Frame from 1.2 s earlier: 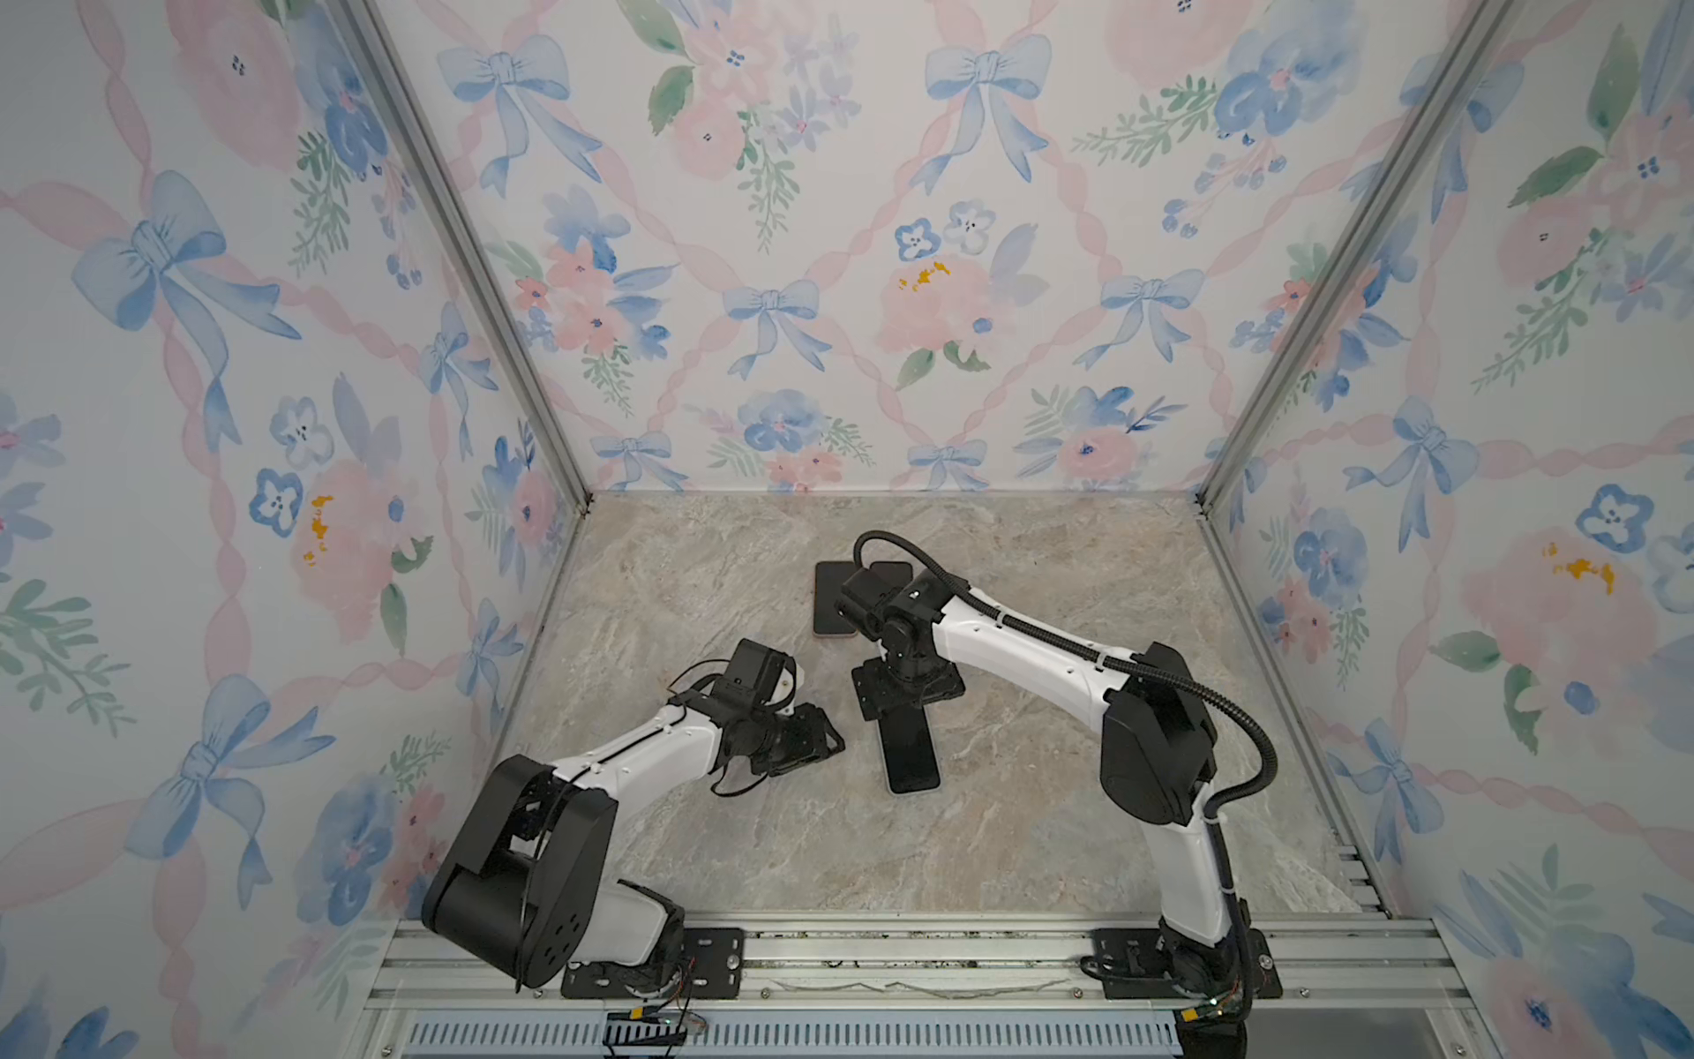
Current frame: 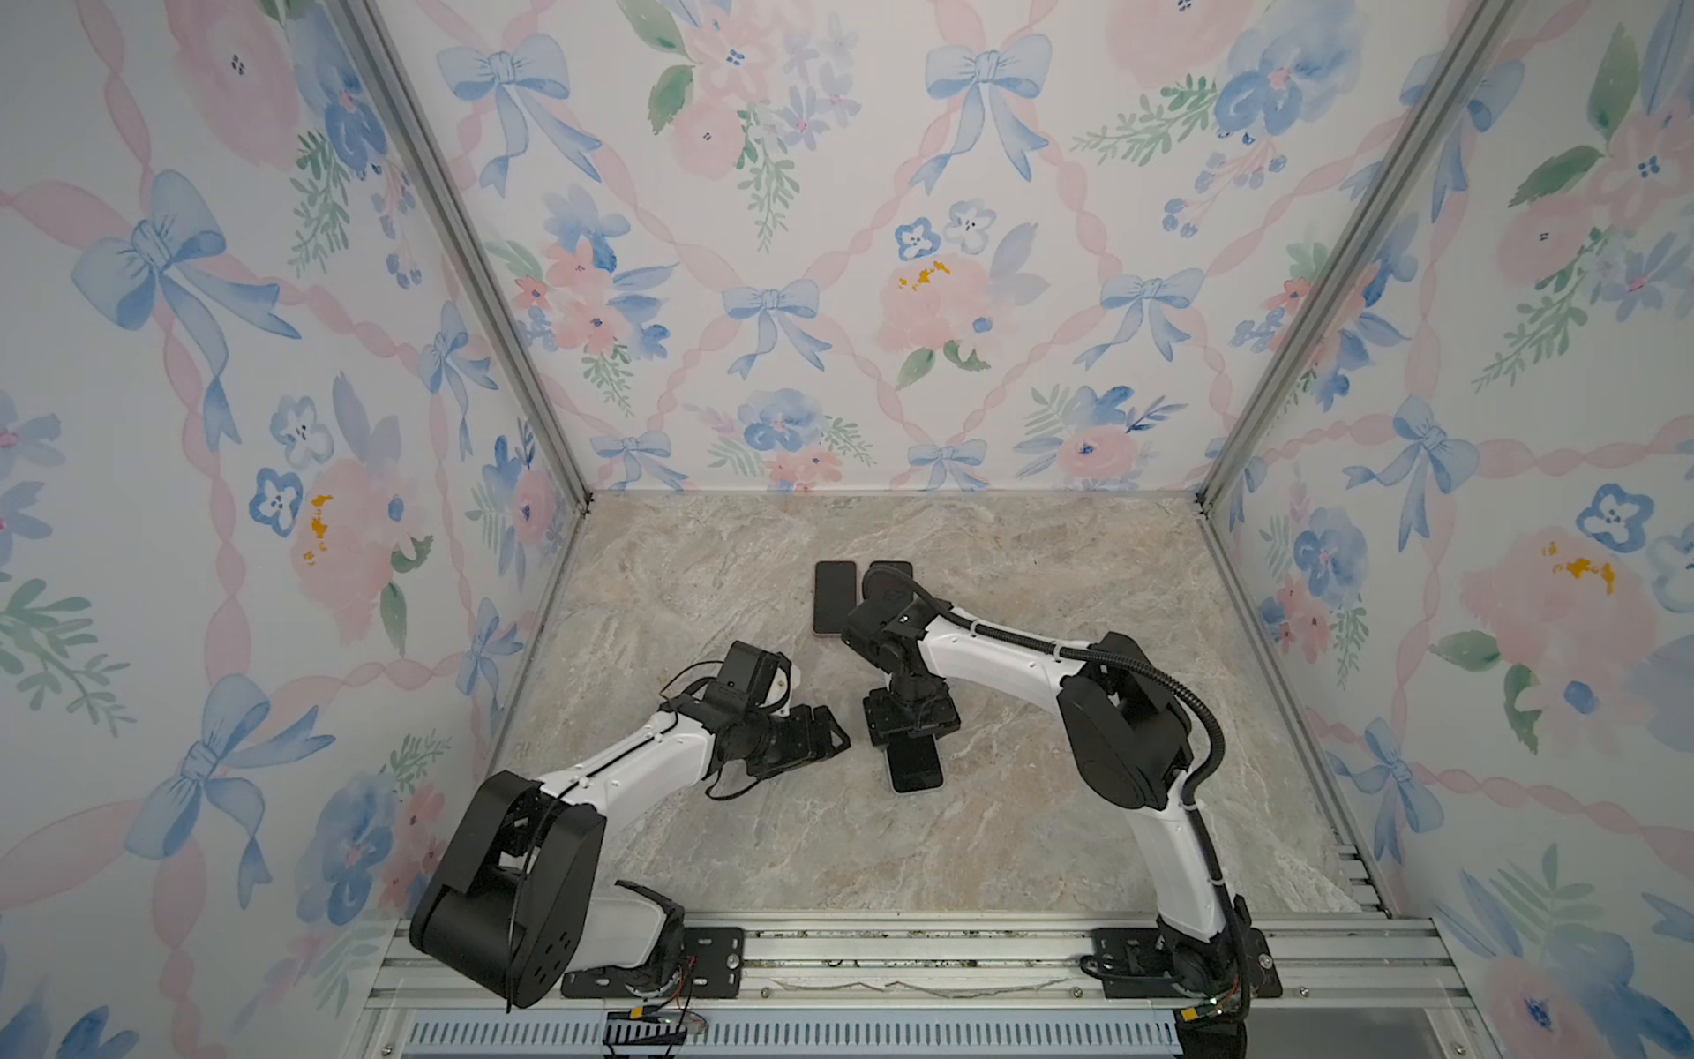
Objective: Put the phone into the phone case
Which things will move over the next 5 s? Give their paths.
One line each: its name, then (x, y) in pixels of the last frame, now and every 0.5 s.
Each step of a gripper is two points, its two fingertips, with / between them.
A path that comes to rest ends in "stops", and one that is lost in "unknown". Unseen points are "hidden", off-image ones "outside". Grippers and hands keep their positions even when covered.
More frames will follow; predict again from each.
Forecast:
black phone in light case: (911, 744) (930, 693) (950, 642) (966, 599) (961, 598) stops
robot's left gripper: (805, 758)/(847, 743) (816, 730)/(866, 713) (851, 672)/(902, 656) (857, 664)/(908, 648) (853, 668)/(904, 652) (848, 674)/(899, 658) (844, 676)/(894, 660) (807, 658)/(866, 652) (703, 671)/(771, 674) (658, 674)/(721, 674) (655, 644)/(715, 645)
robot's right gripper: (885, 744)/(933, 735) (910, 712)/(957, 706) (937, 602)/(983, 602) (945, 591)/(988, 592) (941, 593)/(983, 594) (937, 589)/(978, 590) (931, 588)/(980, 588) (951, 597)/(1013, 581) (1058, 643)/(1126, 631) (1072, 647)/(1140, 639) (1083, 643)/(1147, 640)

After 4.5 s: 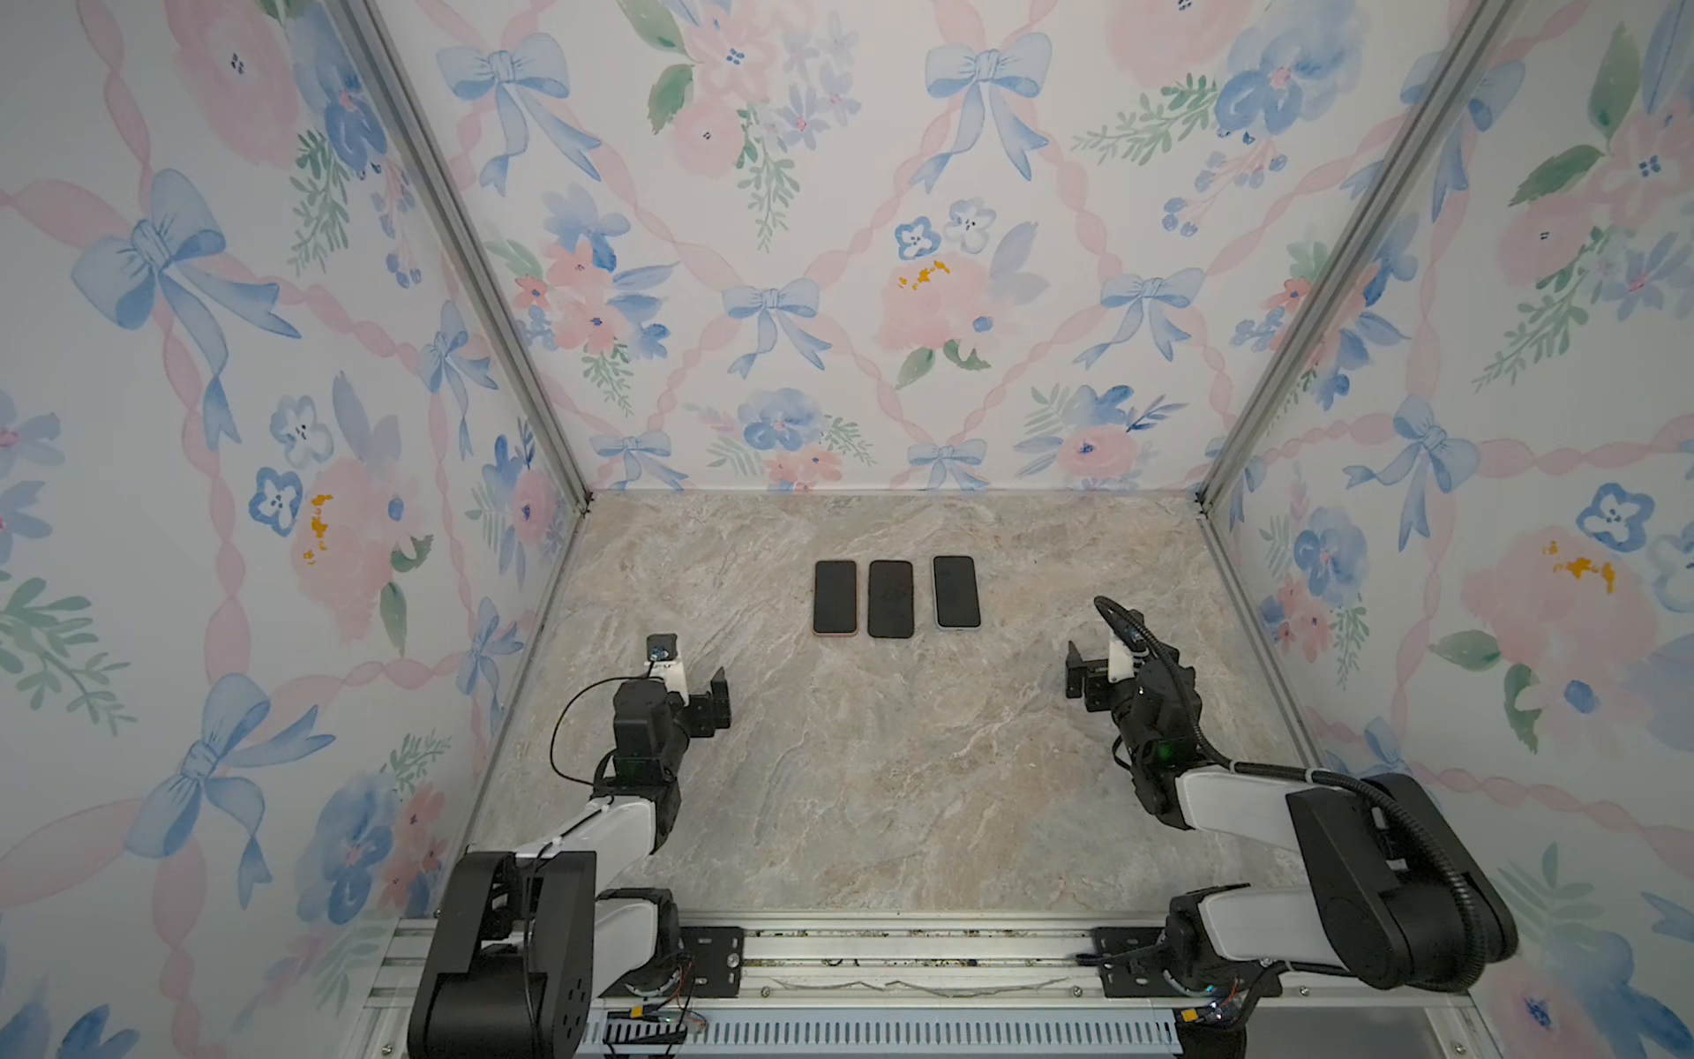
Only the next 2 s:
robot's left gripper: (659, 673)/(721, 673) (655, 643)/(715, 644) (672, 627)/(731, 633) stops

